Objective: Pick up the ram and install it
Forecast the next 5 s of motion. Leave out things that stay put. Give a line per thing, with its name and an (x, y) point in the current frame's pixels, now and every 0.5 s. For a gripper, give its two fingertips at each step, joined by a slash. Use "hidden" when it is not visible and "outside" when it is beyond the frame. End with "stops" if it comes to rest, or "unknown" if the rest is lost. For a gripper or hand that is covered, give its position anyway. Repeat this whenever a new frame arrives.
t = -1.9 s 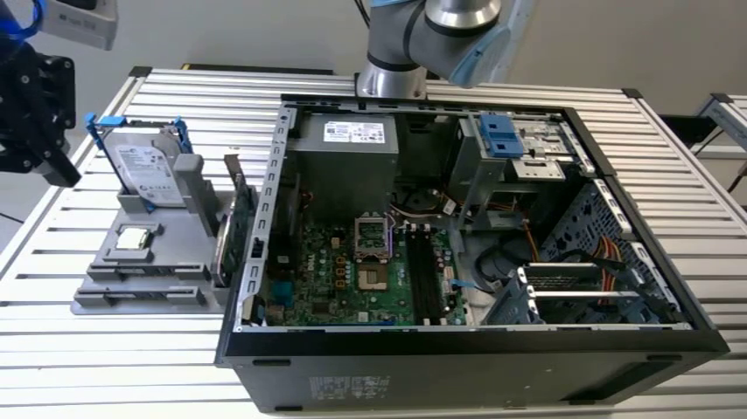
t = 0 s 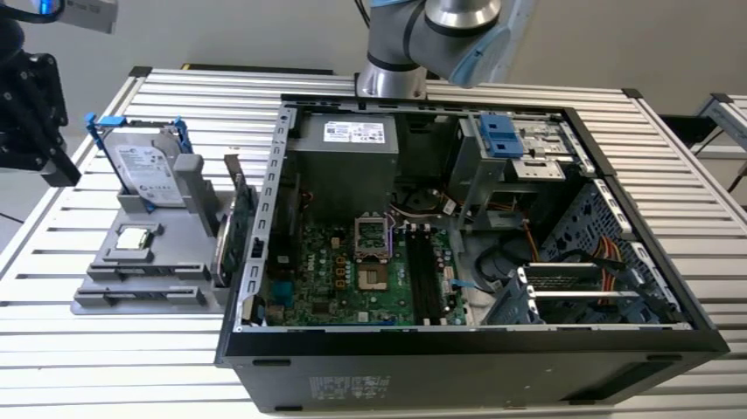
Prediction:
gripper: (67, 180)/(67, 180) (66, 180)/(66, 180) (66, 180)/(66, 180) (73, 137)/(42, 208) (72, 137)/(42, 208) (73, 137)/(42, 208) (75, 139)/(42, 209) (78, 141)/(43, 212) (79, 142)/(43, 212) (80, 143)/(44, 214) (82, 147)/(47, 217)

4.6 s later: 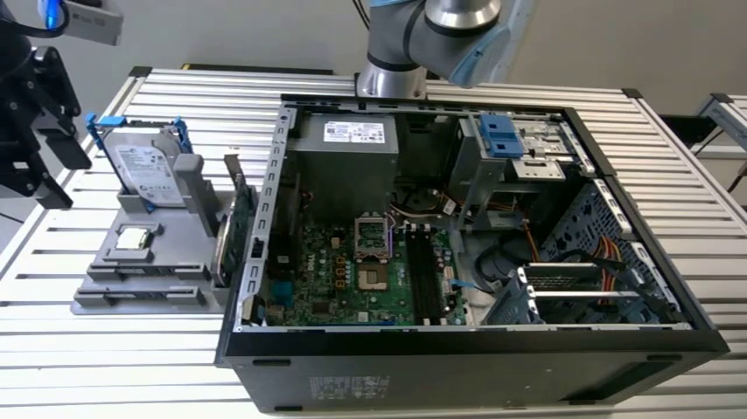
gripper: (80, 144)/(45, 214) (83, 148)/(48, 218) (85, 152)/(51, 222) (88, 156)/(54, 226) (90, 159)/(57, 229) (92, 162)/(60, 232) (94, 165)/(63, 234) (97, 168)/(66, 237) (98, 171)/(68, 240) (100, 174)/(70, 243) (102, 177)/(73, 245)

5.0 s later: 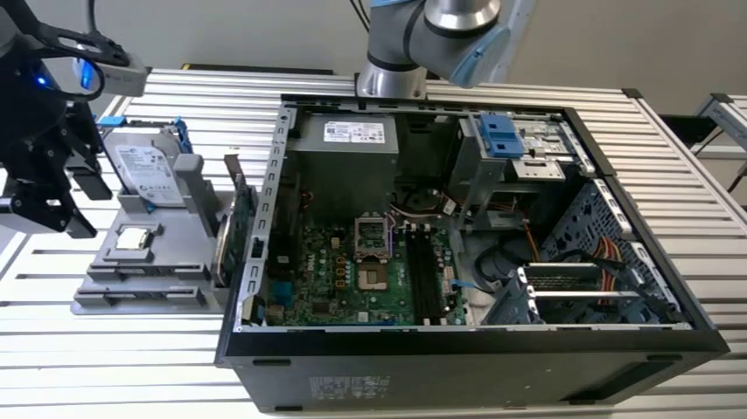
gripper: (102, 177)/(73, 245) (104, 179)/(75, 248) (106, 182)/(77, 251) (107, 185)/(79, 253) (109, 187)/(81, 255) (111, 190)/(84, 258) (112, 192)/(86, 260) (114, 195)/(87, 262) (115, 197)/(89, 265) (117, 200)/(91, 267) (118, 203)/(93, 270)

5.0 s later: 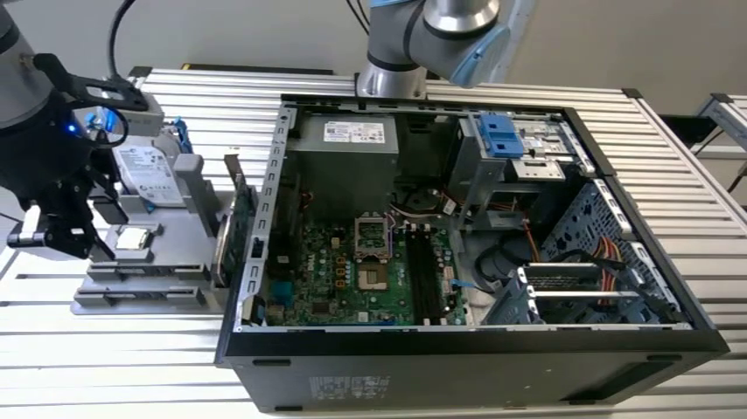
gripper: (118, 203)/(93, 270) (120, 206)/(95, 272) (122, 209)/(97, 275) (123, 211)/(99, 278) (125, 214)/(100, 281) (126, 217)/(102, 283) (128, 219)/(104, 286) (129, 222)/(105, 288) (132, 224)/(108, 289) stops

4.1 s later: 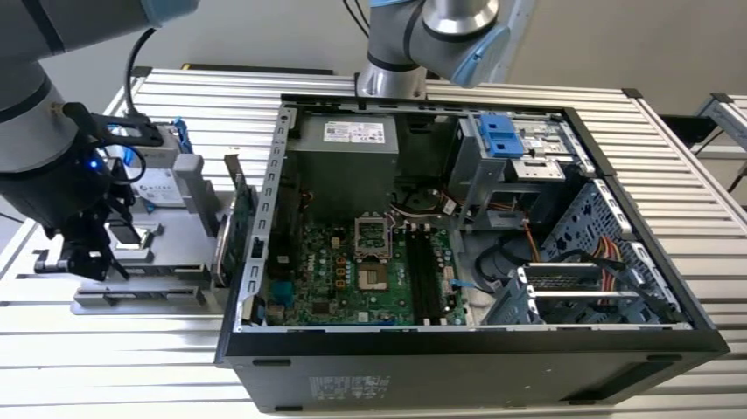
gripper: (132, 224)/(109, 290) (134, 226)/(111, 291) (135, 228)/(112, 294) (136, 231)/(113, 297) (138, 234)/(115, 299) (139, 236)/(117, 301) (140, 238)/(118, 303) (141, 240)/(119, 305) (142, 242)/(120, 307) (143, 245)/(121, 310) (144, 249)/(121, 314)

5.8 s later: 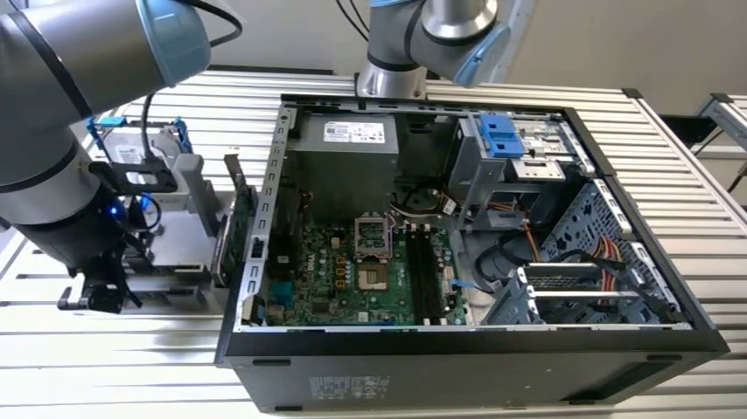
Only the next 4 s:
gripper: (145, 253)/(123, 319) (147, 256)/(124, 321) (150, 258)/(128, 322) (151, 260)/(129, 323) (151, 260)/(130, 324) (145, 295)/(145, 295) stops

